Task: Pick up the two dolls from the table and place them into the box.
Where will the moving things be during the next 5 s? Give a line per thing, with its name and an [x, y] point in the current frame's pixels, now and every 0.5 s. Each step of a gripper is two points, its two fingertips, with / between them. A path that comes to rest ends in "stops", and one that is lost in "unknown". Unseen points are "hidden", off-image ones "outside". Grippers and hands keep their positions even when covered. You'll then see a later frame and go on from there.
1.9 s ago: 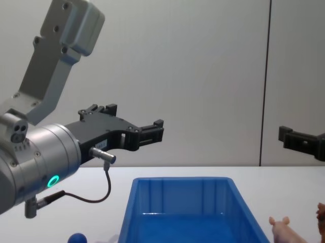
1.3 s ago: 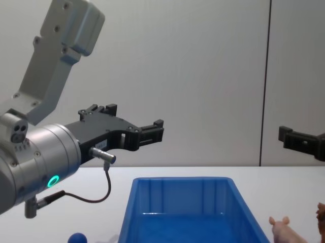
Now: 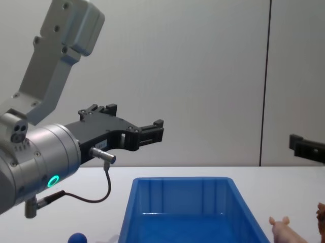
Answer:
brown toy lion: [322, 223] [322, 223] [322, 223] [322, 223] [317, 224] [311, 204] [281, 157] [215, 189] [168, 216] [183, 223] [183, 223]
robot's right gripper: [289, 141]/outside [317, 173]/outside outside [317, 234]/outside outside [307, 219]/[322, 216] [271, 171]/[285, 168] [219, 161]/[234, 158] [191, 176]/[223, 166] [218, 182]/[259, 170] [256, 196]/[301, 184]

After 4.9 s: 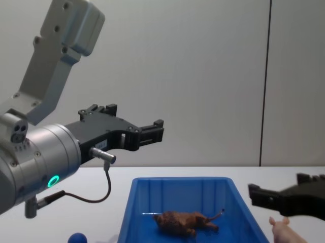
pink toy pig: [287, 235] [287, 235] [287, 235] [286, 233] [286, 207] [260, 213] [226, 230] [206, 240] stops
robot's left gripper: [112, 117]/[155, 131] [112, 117]/[155, 131] [112, 117]/[155, 131] [112, 117]/[155, 131] [112, 117]/[155, 131] [112, 117]/[155, 131] [112, 117]/[155, 131] [112, 117]/[155, 131] [112, 117]/[155, 131] [112, 117]/[155, 131] [97, 130]/[141, 144]
robot's right gripper: [249, 191]/[294, 179] [271, 220]/[318, 207] outside/[315, 239] outside [280, 231]/[297, 225] [251, 184]/[266, 179] [211, 183]/[227, 178] [198, 190]/[232, 182] [234, 184]/[277, 177] [269, 182]/[316, 176] [281, 181]/outside

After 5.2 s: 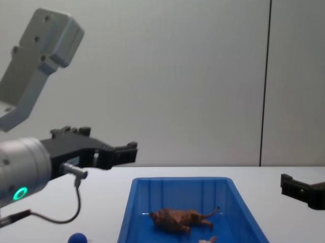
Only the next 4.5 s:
pink toy pig: [207, 241] [207, 241] [207, 241] [207, 241] [207, 241] [207, 241] [207, 241] [207, 241] [213, 241] [221, 241]
blue rounded toy: [77, 239] [77, 239] [77, 239] hidden hidden hidden [92, 213] [128, 169] [164, 185] [175, 236]
robot's left gripper: [86, 140]/[130, 153] [66, 173]/[110, 185] [56, 205]/[100, 216] [56, 232]/[99, 242] outside outside [89, 206]/[97, 208] [124, 156]/[130, 158] [165, 127]/[187, 134] [198, 110]/[237, 121]

